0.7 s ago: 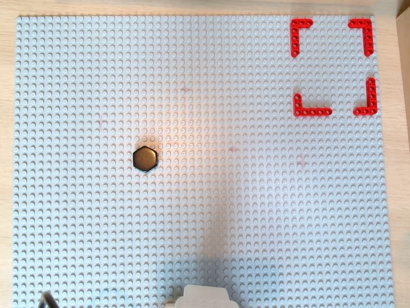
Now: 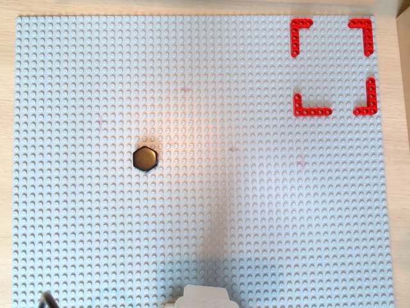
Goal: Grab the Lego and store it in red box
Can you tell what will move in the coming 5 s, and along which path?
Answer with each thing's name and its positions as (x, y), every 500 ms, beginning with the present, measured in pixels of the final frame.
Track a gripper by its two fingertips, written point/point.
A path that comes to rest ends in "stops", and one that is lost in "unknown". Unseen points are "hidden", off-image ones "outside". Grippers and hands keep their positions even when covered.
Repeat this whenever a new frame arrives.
white robot gripper: outside outside outside outside outside (140, 187)/(128, 193) (133, 176)/(119, 175) (125, 161)/(107, 154) (116, 147)/(96, 133) (132, 156)/(107, 136) (147, 165)/(122, 145)

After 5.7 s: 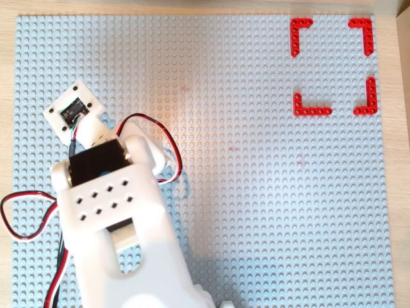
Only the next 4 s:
white robot gripper: (156, 167)/(135, 152) (213, 136)/(207, 120) (270, 105)/(278, 88) (316, 82)/(336, 63) (315, 87)/(340, 65) (314, 92)/(344, 67) (314, 95)/(346, 68) outside outside

